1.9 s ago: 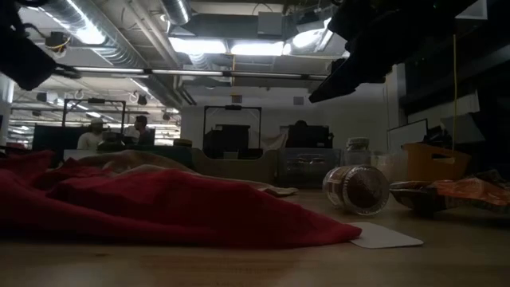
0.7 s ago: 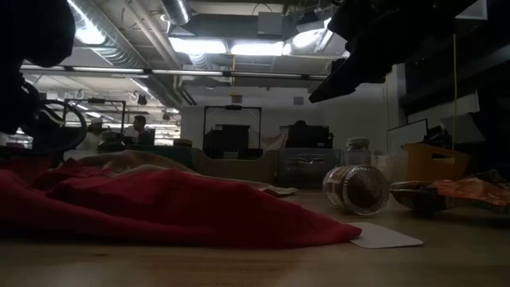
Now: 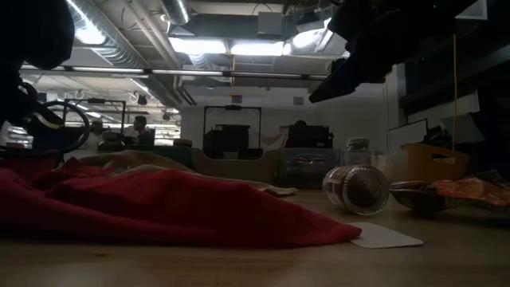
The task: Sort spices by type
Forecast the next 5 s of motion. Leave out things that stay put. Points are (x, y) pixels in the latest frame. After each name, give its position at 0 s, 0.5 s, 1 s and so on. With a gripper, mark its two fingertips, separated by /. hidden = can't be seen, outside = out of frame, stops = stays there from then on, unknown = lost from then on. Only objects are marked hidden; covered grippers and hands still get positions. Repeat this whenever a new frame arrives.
small brown spice bottle: hidden hidden hidden hidden hidden hidden hidden (45, 111) (172, 62) (214, 63) (257, 64)
robot's left gripper: outside outside outside outside outside outside outside (26, 93)/(26, 93) (184, 35)/(184, 35) (264, 27)/(264, 27) (272, 31)/(272, 31)
robot's right gripper: (320, 88)/(310, 99) (320, 88)/(310, 99) (320, 88)/(310, 99) (320, 88)/(310, 99) (321, 88)/(310, 99) (320, 88)/(310, 99) (320, 88)/(310, 98) (317, 79)/(306, 92) (290, 12)/(280, 31) (291, 3)/(276, 23) (277, 34)/(264, 49)

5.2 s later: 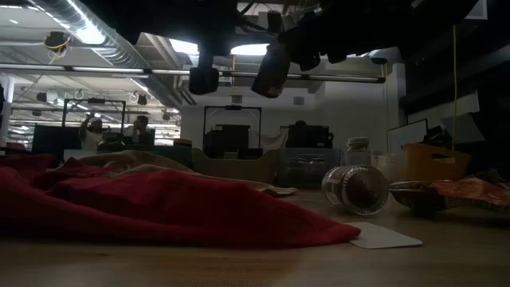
small brown spice bottle: (274, 64) (281, 65) (322, 63) (367, 78) (399, 109) (394, 145) (389, 166) stops
robot's left gripper: (270, 36)/(270, 36) (269, 45)/(271, 35) (267, 70)/(271, 48) (266, 77)/(270, 58) (265, 79)/(267, 62) (265, 79)/(267, 62) (265, 79)/(267, 62) (264, 79)/(267, 62) (264, 79)/(267, 62) (263, 78)/(264, 61) (261, 82)/(261, 65)
robot's right gripper: (275, 38)/(266, 48) (273, 47)/(272, 48) (307, 51)/(307, 51) (358, 73)/(358, 73) (395, 112)/(396, 112) (398, 139)/(400, 139) (400, 145)/(402, 145) (396, 144)/(405, 144) (393, 117)/(403, 119) (390, 75)/(394, 92) (412, 62)/(413, 82)

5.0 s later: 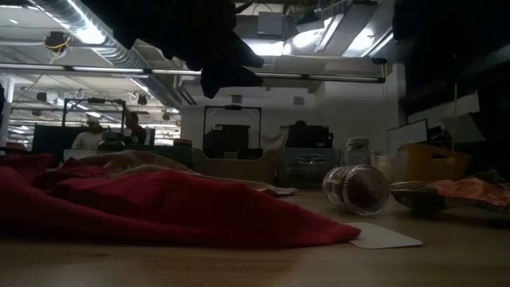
orange spice packet: (456, 195) (456, 197) (456, 200) (456, 202) (454, 167) (453, 131) (422, 116) (420, 119) (443, 130) (459, 140) (451, 149)
clear jar of red spice: (355, 190) (355, 190) (355, 190) (355, 190) (358, 190) (360, 190) (367, 190) (368, 190) (366, 190) (362, 190) (353, 189)
robot's right gripper: (412, 62)/(413, 82) (441, 97)/(438, 114) (487, 182)/(478, 189) (488, 210)/(479, 213) (468, 224)/(468, 224) (464, 141)/(464, 141) (416, 101)/(416, 101) (409, 108)/(409, 107) (447, 119)/(447, 119) (469, 134)/(468, 133) (463, 143)/(462, 139)

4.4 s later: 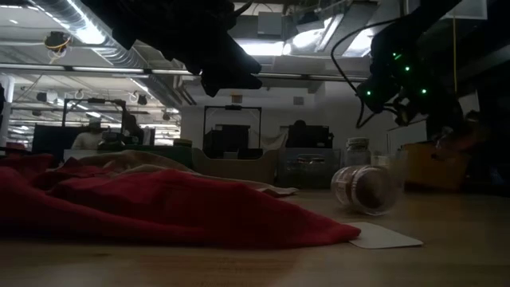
orange spice packet: (461, 139) (453, 147) (445, 155) hidden hidden hidden hidden hidden hidden hidden hidden
clear jar of red spice: (364, 190) (355, 189) (345, 189) (355, 189) (359, 190) (347, 190) (351, 190) stops
robot's left gripper: (260, 85)/(259, 71) (260, 85)/(259, 72) (260, 85)/(259, 72) (260, 80)/(257, 66) (259, 79)/(255, 65) (248, 101)/(246, 93) (234, 108)/(230, 105) (220, 116)/(215, 109) (203, 115)/(193, 106) (195, 115)/(181, 106) (194, 116)/(178, 108)
robot's right gripper: (470, 131)/(470, 131) (462, 143)/(462, 140) (458, 136)/(454, 129) (435, 133)/(436, 129) (434, 131)/(437, 130) (406, 128)/(415, 129) (301, 81)/(315, 96) (304, 95)/(327, 117) (314, 104)/(346, 125) (319, 143)/(356, 160) (320, 192)/(358, 204)

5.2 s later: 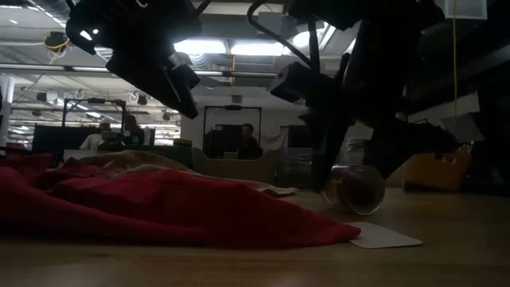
clear jar of red spice: (353, 189) (321, 161) (303, 140) (294, 130) (291, 142) (292, 158) (292, 162) hidden hidden hidden hidden
robot's left gripper: (194, 116)/(179, 107) (210, 109)/(198, 101) (220, 79)/(216, 71) (222, 85)/(221, 80) (219, 92)/(219, 88) (218, 93)/(219, 90) (218, 94)/(219, 90) (218, 94)/(219, 90) (218, 93)/(219, 90) (192, 62)/(194, 57) (158, 75)/(159, 69)
robot's right gripper: (313, 192)/(348, 204) (293, 171)/(318, 180) (282, 116)/(299, 120) (287, 121)/(300, 122) (282, 137)/(294, 137) (279, 154)/(291, 153) (278, 157)/(290, 156) (278, 158)/(291, 157) (278, 157)/(292, 156) (280, 106)/(292, 108) (334, 76)/(344, 78)

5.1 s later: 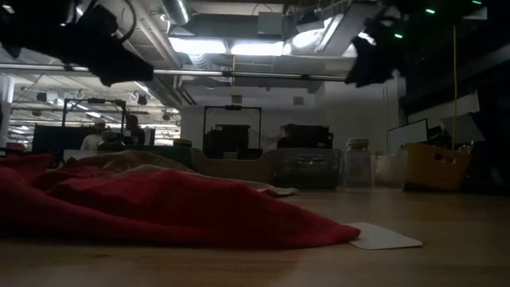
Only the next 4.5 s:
robot's left gripper: (154, 77)/(154, 71) (141, 81)/(140, 74) (143, 91)/(143, 84) stops
robot's right gripper: (346, 81)/(356, 84) (384, 71)/(388, 82) (391, 96)/(391, 107) (386, 107)/(388, 114) stops

